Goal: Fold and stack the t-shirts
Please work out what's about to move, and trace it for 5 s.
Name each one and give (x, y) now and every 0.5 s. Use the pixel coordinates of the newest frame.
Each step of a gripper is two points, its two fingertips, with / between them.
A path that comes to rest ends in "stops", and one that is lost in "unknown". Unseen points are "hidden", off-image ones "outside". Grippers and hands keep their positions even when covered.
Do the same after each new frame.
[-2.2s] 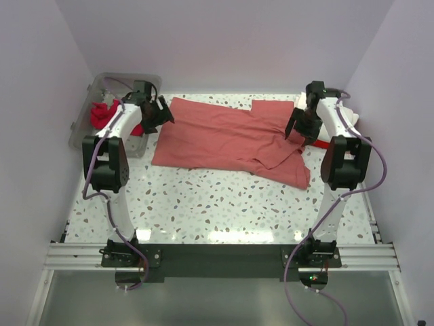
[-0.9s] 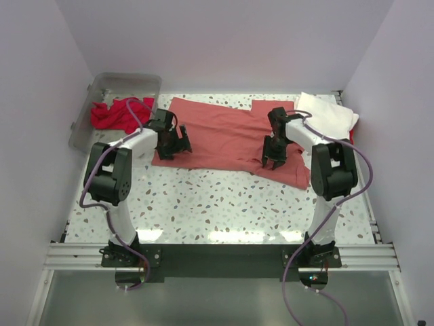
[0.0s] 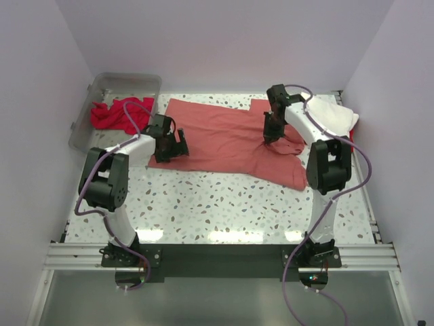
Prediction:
salmon pink t-shirt: (231, 141) (229, 141) (229, 141) (229, 141) (229, 141) (229, 141) (230, 143) (230, 144) (227, 145) (227, 146) (228, 156)
robot's left gripper: (169, 160)/(188, 154) (164, 163)/(184, 157) (165, 158)/(185, 152) (165, 164)/(185, 158) (165, 164)/(184, 158) (165, 164)/(184, 158) (164, 164)/(183, 159) (161, 163)/(181, 159) (162, 152)/(183, 148) (172, 160)/(192, 156) (170, 168)/(190, 164)
robot's right gripper: (267, 143)/(267, 143) (265, 136)/(279, 138) (272, 165)/(288, 169) (287, 176)/(302, 183) (296, 184)/(306, 189) (297, 185)/(302, 187) (303, 188)/(303, 188) (307, 188)/(310, 188) (289, 167)/(300, 170) (270, 176)/(279, 180) (275, 198)/(288, 206)

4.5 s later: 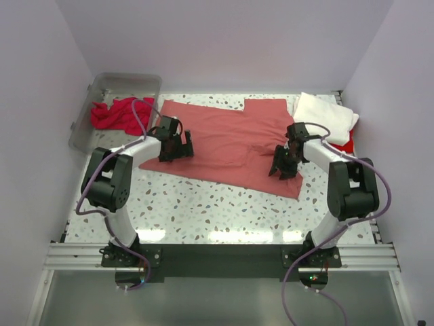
salmon pink t-shirt: (227, 145) (228, 155) (230, 165) (230, 168) (230, 169) (229, 179) (228, 186) stops
robot's left gripper: (172, 160)/(192, 156) (171, 167)/(191, 162) (170, 180)/(191, 176) (175, 165)/(196, 161) (174, 164)/(195, 161) (170, 177)/(190, 171) (169, 135)/(190, 130) (157, 132)/(174, 128) (157, 132)/(172, 129) (161, 133)/(171, 130) (166, 131)/(167, 131)
robot's right gripper: (270, 175)/(279, 178) (274, 196)/(287, 203) (280, 193)/(296, 201) (275, 166)/(289, 172) (276, 181)/(289, 187) (278, 202)/(293, 209) (281, 174)/(297, 181) (279, 179)/(294, 187) (277, 180)/(292, 188) (276, 180)/(291, 188) (276, 161)/(291, 169)

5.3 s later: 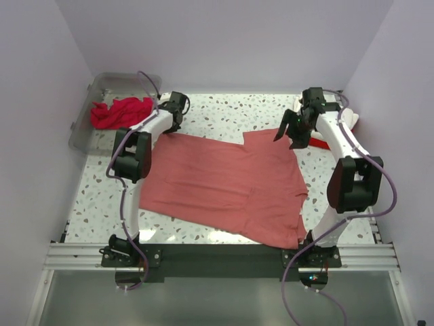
salmon pink t-shirt: (228, 186) (228, 186) (228, 186) (228, 186) (228, 186) (227, 187) (226, 189) (225, 195) (224, 199) stops
robot's left gripper: (167, 132)/(167, 132) (168, 133)/(168, 133) (169, 134)/(169, 134) (169, 134)/(169, 134) (169, 133)/(169, 133) (167, 129)/(167, 129) (162, 134)/(162, 134) (152, 142)/(152, 142) (149, 150)/(149, 150) (137, 163)/(149, 160) (138, 159)/(157, 154)
robot's right gripper: (275, 140)/(289, 148) (278, 133)/(290, 137) (280, 130)/(291, 133) (280, 134)/(287, 136) (283, 135)/(283, 135) (285, 126)/(285, 126) (288, 149)/(288, 149) (292, 167)/(292, 167) (293, 179)/(293, 179) (292, 193)/(298, 195) (280, 184)/(291, 187)

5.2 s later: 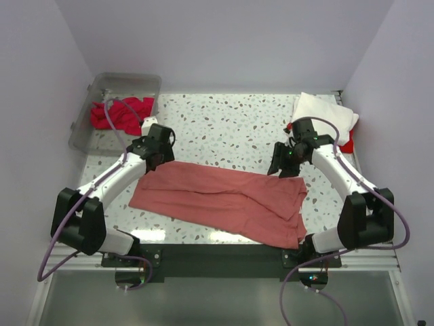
robot's left gripper: (147, 160)/(166, 156) (155, 175)/(173, 171) (156, 176)/(174, 172) (156, 177)/(174, 173) (156, 177)/(174, 173) (156, 179)/(174, 175) (155, 181)/(173, 177) (156, 176)/(175, 173) (158, 173)/(177, 170) (157, 176)/(176, 173) (157, 177)/(176, 174)
robot's right gripper: (268, 174)/(278, 176) (254, 175)/(264, 177) (253, 175)/(260, 176) (254, 178)/(257, 178) (254, 183)/(255, 183) (248, 193)/(248, 193) (247, 209)/(248, 209) (244, 219)/(256, 218) (253, 194)/(265, 195) (262, 212)/(274, 212) (261, 221)/(273, 222)

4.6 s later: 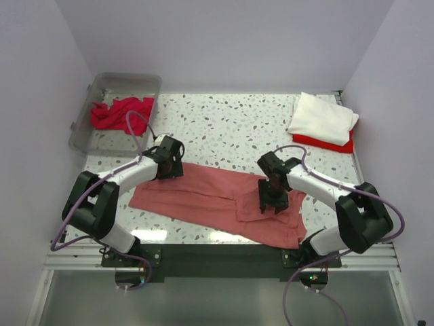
robot's right gripper: (262, 212)/(274, 212) (261, 219)/(273, 220) (253, 211)/(265, 212) (252, 215)/(261, 215) (257, 217)/(259, 217) (257, 223)/(261, 223) (249, 231)/(256, 231) (241, 218)/(248, 218) (240, 219)/(245, 218) (241, 221)/(241, 221) (238, 221)/(238, 221)

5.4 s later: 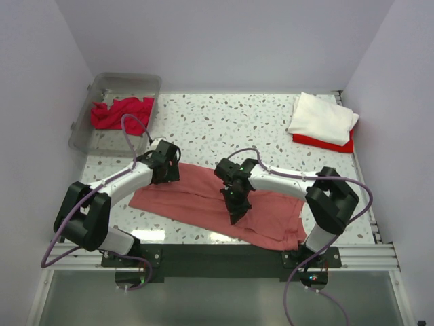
salmon pink t-shirt: (223, 204) (223, 204) (224, 204) (221, 196) (214, 181) (213, 180) (212, 180) (214, 178) (221, 173) (221, 173) (225, 172)
robot's left gripper: (151, 180)/(172, 177) (153, 179)/(173, 176) (157, 181)/(177, 178) (153, 188)/(173, 183) (154, 203)/(175, 197) (160, 193)/(182, 189) (165, 201)/(186, 196) (176, 207)/(196, 199) (198, 191)/(219, 188) (203, 201)/(223, 206) (214, 200)/(234, 205)
robot's right gripper: (232, 223)/(232, 223) (233, 210)/(246, 209) (263, 203)/(281, 207) (261, 192)/(278, 196) (242, 143)/(258, 146) (248, 145)/(267, 149) (253, 168)/(271, 172) (252, 144)/(269, 149) (250, 127)/(268, 133) (229, 148)/(249, 150) (237, 154)/(257, 155)

